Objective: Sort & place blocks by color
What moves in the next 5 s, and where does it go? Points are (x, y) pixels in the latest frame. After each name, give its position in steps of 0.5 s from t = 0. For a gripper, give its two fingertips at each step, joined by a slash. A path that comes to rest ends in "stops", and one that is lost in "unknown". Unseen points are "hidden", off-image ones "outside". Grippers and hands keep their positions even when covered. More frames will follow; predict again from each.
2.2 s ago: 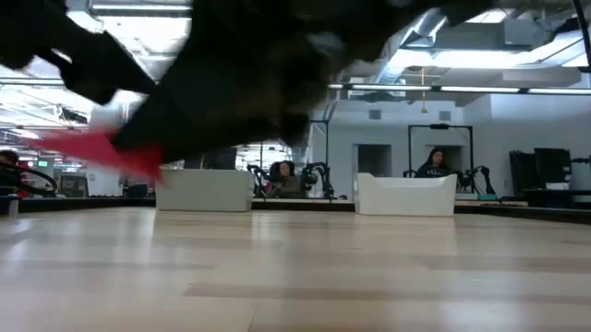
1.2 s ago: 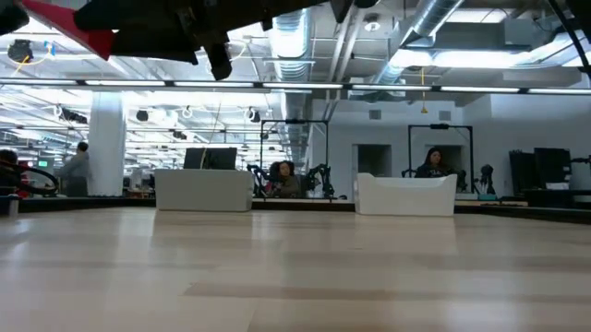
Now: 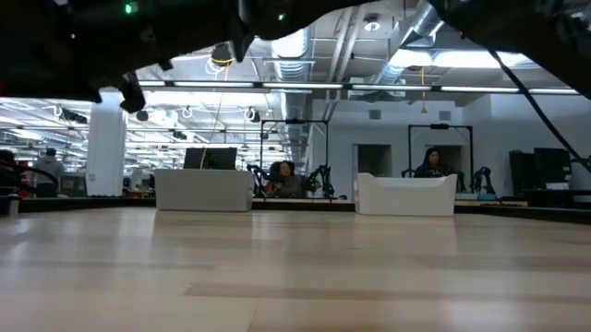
robot's left gripper: outside outside outside outside outside outside (17, 56)/outside (69, 62)/(17, 21) (92, 52)/(47, 13) (173, 62)/(163, 38) (259, 43)/(255, 13)
robot's right gripper: outside outside outside outside outside outside/(2, 117) (22, 110)/(43, 114) (156, 148)/(156, 148) (194, 39)/(193, 40) (305, 7)/(305, 7) (508, 95)/(505, 98)

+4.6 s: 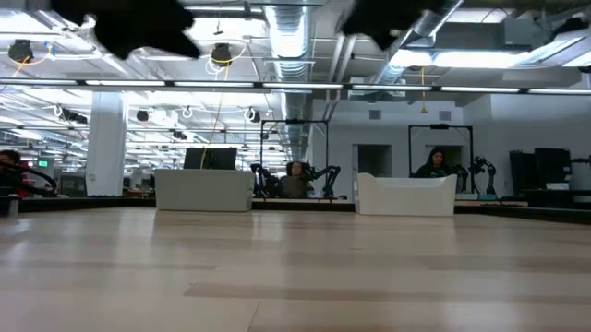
robot's left gripper: (198, 53)/(191, 27) (266, 43)/(262, 13) (297, 43)/(293, 14) (309, 101)/(307, 88) (310, 100)/(311, 88) (313, 102)/(314, 89) (313, 101)/(314, 88) (313, 100)/(314, 88) (259, 67)/(257, 55) (240, 47)/(238, 26) (265, 62)/(260, 36)
robot's right gripper: (341, 23)/(340, 24) (551, 110)/(546, 112) outside outside outside outside outside outside outside outside outside

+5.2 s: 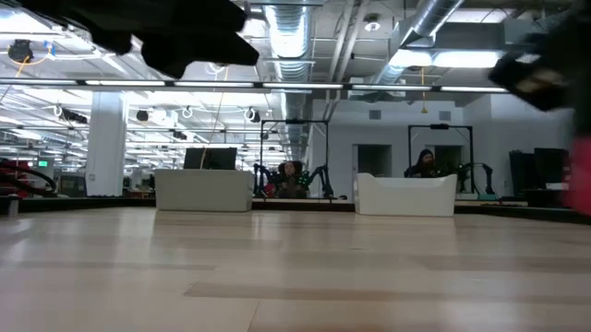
red cube block: (585, 175) (336, 53) (196, 97) hidden hidden hidden (0, 78) hidden hidden hidden hidden
robot's left gripper: (258, 57)/(248, 28) (236, 39)/outside (204, 15)/outside (64, 36)/outside outside outside outside (5, 11)/outside (15, 14)/outside (19, 13)/outside (19, 13)/outside
robot's right gripper: outside (343, 17)/(329, 47) (217, 62)/(229, 85) (8, 50)/(43, 79) outside outside outside outside outside outside outside

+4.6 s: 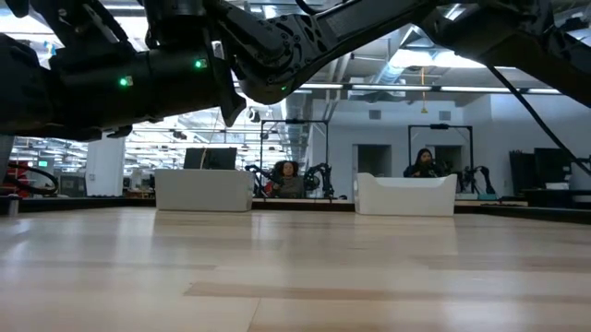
long flat red block: hidden hidden hidden hidden hidden hidden hidden hidden hidden (172, 66) (162, 60)
robot's left gripper: (19, 13)/outside (19, 13)/outside (11, 14)/outside (42, 25)/outside (98, 33)/outside (129, 42)/(90, 17) (144, 46)/(109, 24) (144, 47)/(109, 26) (168, 35)/(123, 14) (210, 49)/(185, 20) (206, 60)/(184, 37)
robot's right gripper: outside outside (7, 88)/(39, 97) (230, 81)/(239, 96) outside/(577, 152) outside outside (589, 241)/(557, 236) (260, 100)/(266, 115) (183, 120)/(196, 131) (191, 119)/(205, 127)

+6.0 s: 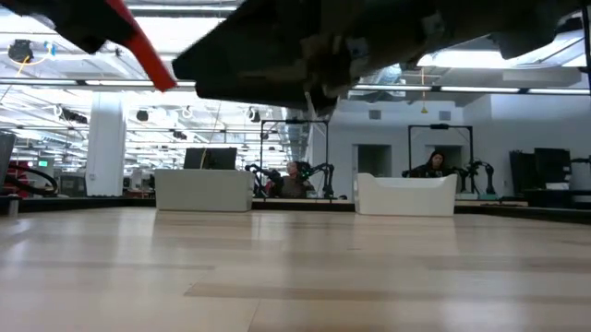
robot's left gripper: (146, 46)/(138, 38) outside outside outside outside outside (73, 104)/(3, 98) (224, 108)/(203, 107) (252, 92)/(249, 89) (200, 61)/(201, 50) (179, 33)/(177, 25)
robot's right gripper: (178, 80)/(201, 98) (194, 106)/(217, 119) (204, 121)/(225, 132) (204, 122)/(225, 133) (209, 133)/(230, 142) (213, 118)/(233, 128) (291, 56)/(295, 75) (307, 52)/(306, 65) (373, 50)/(371, 61) (415, 4)/(409, 16) (476, 20)/(472, 25)

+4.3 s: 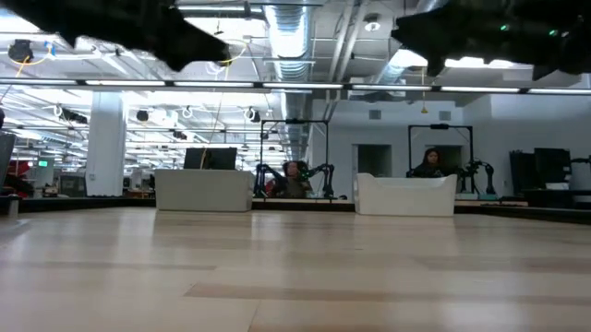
robot's left gripper: (228, 56)/(227, 47) (181, 36)/(180, 23) (178, 30)/(177, 29) (177, 29)/(177, 28) (175, 51)/(174, 51) (171, 72)/(171, 71) (166, 66)/(165, 65) (161, 74)/(160, 74) (163, 99)/(163, 99) stops
robot's right gripper: (392, 21)/(388, 33) (456, 10)/(451, 17) (492, 20)/(490, 22) (484, 40)/(482, 42) (482, 43)/(481, 45) (474, 64)/(473, 66) (472, 78)/(470, 80) stops

